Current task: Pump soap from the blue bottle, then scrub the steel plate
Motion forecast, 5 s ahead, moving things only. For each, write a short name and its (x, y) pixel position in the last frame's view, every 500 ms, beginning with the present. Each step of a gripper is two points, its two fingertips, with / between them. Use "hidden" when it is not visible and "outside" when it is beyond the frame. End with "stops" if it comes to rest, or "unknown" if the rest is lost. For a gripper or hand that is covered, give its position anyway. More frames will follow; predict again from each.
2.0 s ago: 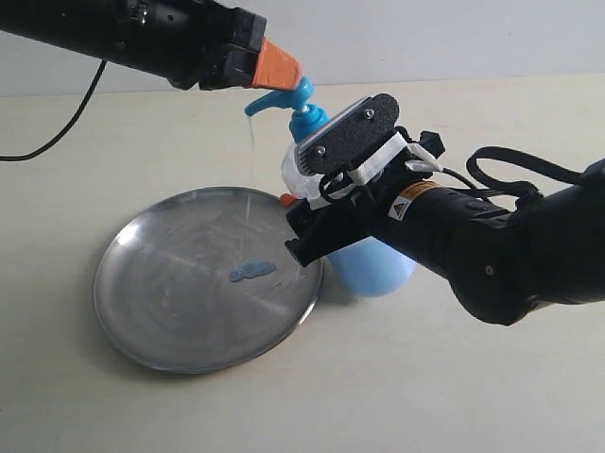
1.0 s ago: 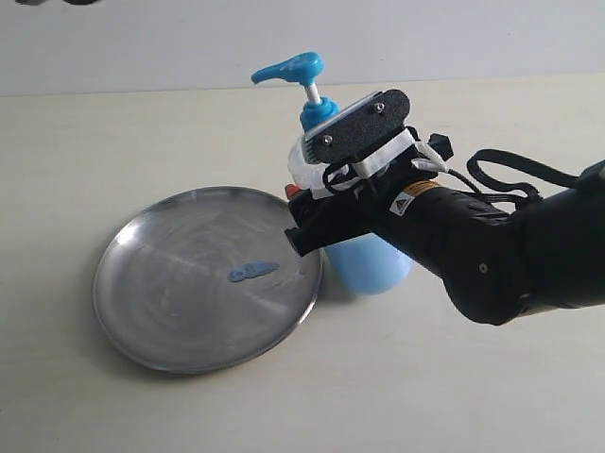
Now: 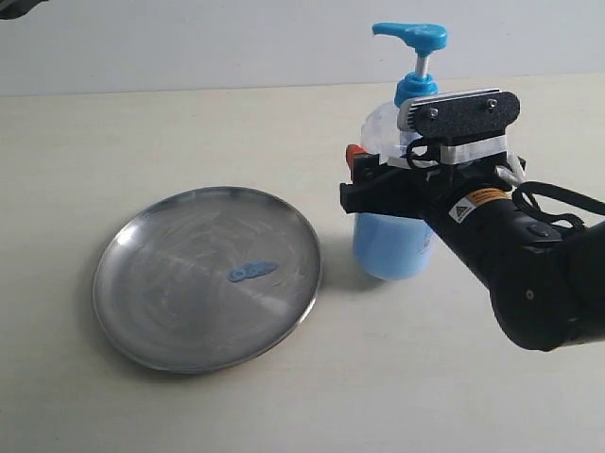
blue soap pump bottle: (402, 179) (400, 194) (400, 194) (401, 193) (401, 192) (392, 195) (389, 198) stops
robot's right gripper: (349, 155)/(427, 141) (348, 173)/(424, 155) (348, 173)/(424, 154) (342, 167)/(431, 145) (349, 142)/(444, 124) (342, 165)/(436, 143) (343, 173)/(438, 146) (366, 164)/(467, 131) (339, 297)/(418, 239) (483, 312)/(530, 262) (547, 247)/(547, 247)

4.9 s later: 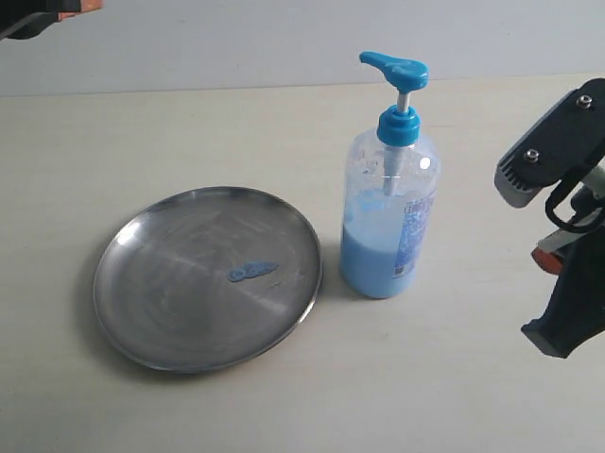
robot's left gripper: outside (137, 42)/(137, 42) (186, 137)/(186, 137) (253, 234)/(253, 235) (248, 259)/(249, 259) (245, 278)/(246, 278) (242, 279)/(242, 279) (245, 270)/(246, 271) (255, 269)/(256, 270) (268, 270)/(269, 270) (280, 266)/(281, 266)
robot's right gripper: (543, 258)/(545, 256) (579, 214)/(580, 213) (590, 205)/(590, 204) (589, 201)/(589, 200) (589, 200)/(590, 200) (586, 202)/(587, 201) (581, 204)/(582, 203) stops

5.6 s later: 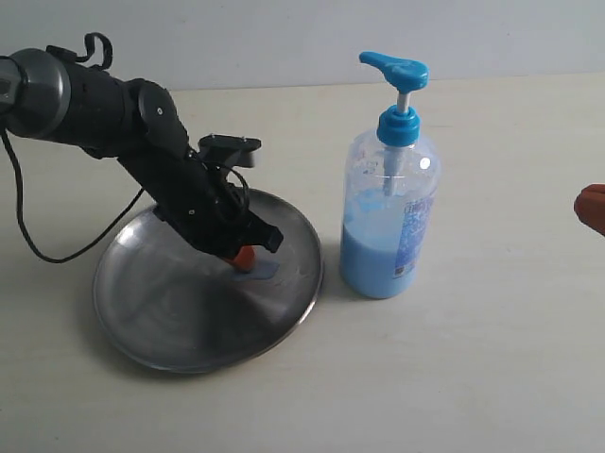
robot's left gripper: (256, 269)/(257, 269) (250, 275)/(250, 275) (259, 279)/(260, 279) (244, 270)/(245, 270) (234, 261)/(235, 261) (238, 271)/(238, 272) (263, 279)/(264, 280) (264, 270)/(265, 270) (237, 254)/(238, 254) (263, 268)/(264, 269) (264, 270)/(265, 271)

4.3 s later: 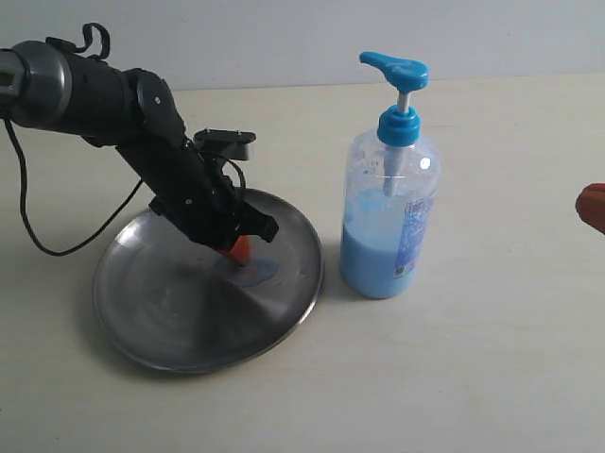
robot's left gripper: (249, 260)/(250, 260) (267, 272)/(268, 273) (240, 255)/(241, 255) (234, 257)/(235, 257) (275, 281)/(276, 281) (227, 253)/(228, 254) (268, 278)/(269, 278) (258, 272)/(258, 272) (229, 257)/(230, 257) (254, 280)/(254, 280) (267, 261)/(268, 261)

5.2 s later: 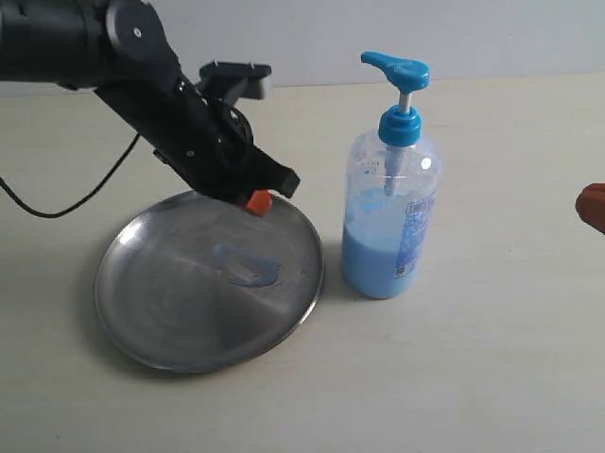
robot's left gripper: (271, 210)/(271, 211) (180, 198)/(181, 198) outside outside outside outside outside outside outside outside outside
robot's right gripper: (582, 201)/(582, 201) (582, 201)/(582, 200) outside stops

